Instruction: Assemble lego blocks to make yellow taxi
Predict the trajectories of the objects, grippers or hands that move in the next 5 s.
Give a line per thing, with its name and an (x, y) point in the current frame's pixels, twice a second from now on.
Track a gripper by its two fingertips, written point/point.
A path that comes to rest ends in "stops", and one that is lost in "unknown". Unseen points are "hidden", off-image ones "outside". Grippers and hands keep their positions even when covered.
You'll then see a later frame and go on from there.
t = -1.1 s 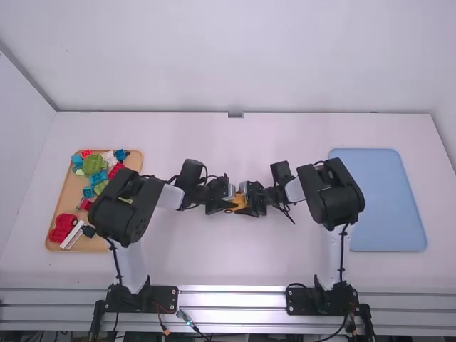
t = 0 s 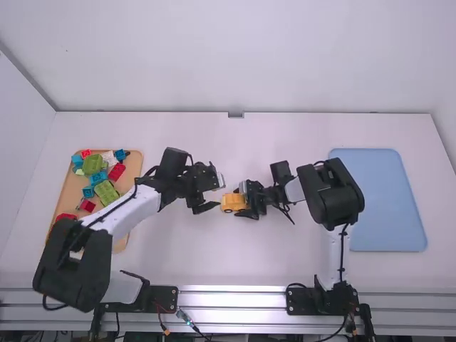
yellow toy taxi: (235, 203) (237, 201) (247, 191) (337, 164) (359, 190) (356, 187) stops
robot's left gripper: (215, 176)/(221, 204) (156, 152)/(180, 166) (152, 152)/(176, 162) (151, 146)/(176, 156) (153, 147)/(177, 156) (152, 144)/(176, 151) (130, 132)/(161, 138) (120, 135)/(154, 142) (128, 165)/(151, 168) (138, 189)/(148, 189) (145, 196)/(147, 196)
robot's right gripper: (235, 213)/(234, 193) (230, 214)/(228, 189) (239, 201)/(242, 187) (323, 169)/(337, 160) (346, 178)/(371, 177) (354, 151)/(385, 147) (329, 148)/(367, 135) (317, 149)/(355, 133) (330, 159)/(358, 155) (334, 183)/(346, 183) (328, 195)/(330, 195)

